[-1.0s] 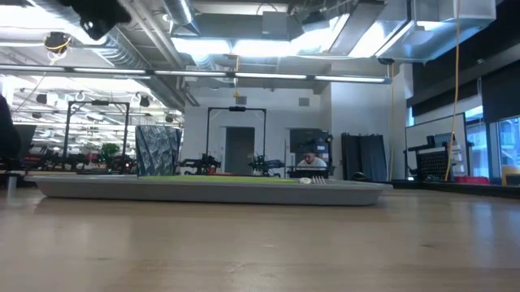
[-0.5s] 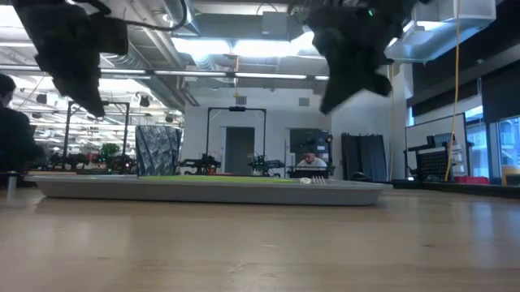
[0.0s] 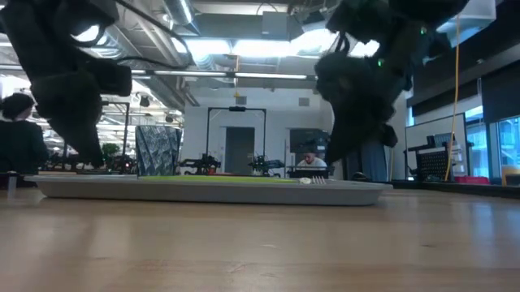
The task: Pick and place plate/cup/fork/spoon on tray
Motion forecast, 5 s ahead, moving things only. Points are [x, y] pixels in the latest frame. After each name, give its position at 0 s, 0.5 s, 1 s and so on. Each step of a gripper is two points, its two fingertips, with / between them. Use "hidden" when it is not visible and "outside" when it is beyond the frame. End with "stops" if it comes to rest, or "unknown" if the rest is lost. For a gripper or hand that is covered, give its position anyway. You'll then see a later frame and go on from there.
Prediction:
grey tray: [209, 190] [213, 191] [217, 192] [225, 193] [233, 194] stops
green plate: [218, 179] [221, 180] [225, 180] [231, 180] [236, 181] stops
metal fork: [318, 180] [324, 180] [329, 181] [336, 182] [342, 182] stops
metal spoon: [305, 181] [310, 181] [316, 182] [323, 182] [329, 182] stops
robot's left gripper: [101, 166]/[101, 166] [86, 191]/[86, 191] [79, 190]/[79, 190] [63, 186]/[63, 186] [114, 93]/[114, 93] [126, 12]/[126, 12] outside outside outside outside [106, 23]/[106, 23]
robot's right gripper: [324, 160]/[324, 160] [344, 198]/[344, 198] [378, 207]/[378, 207] [405, 211]/[405, 211] [367, 105]/[367, 105] [373, 25]/[373, 25] [406, 48]/[406, 48] [416, 37]/[416, 37] [420, 35]/[420, 35] [426, 37]/[426, 37] [431, 57]/[431, 57]

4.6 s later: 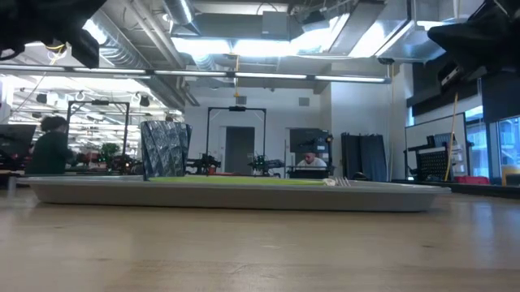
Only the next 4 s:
robot's left gripper: outside [106, 32]/[106, 32] [106, 51]/[106, 51] stops
robot's right gripper: [429, 34]/[429, 34] [430, 59]/[430, 59] [429, 71]/[428, 71] stops

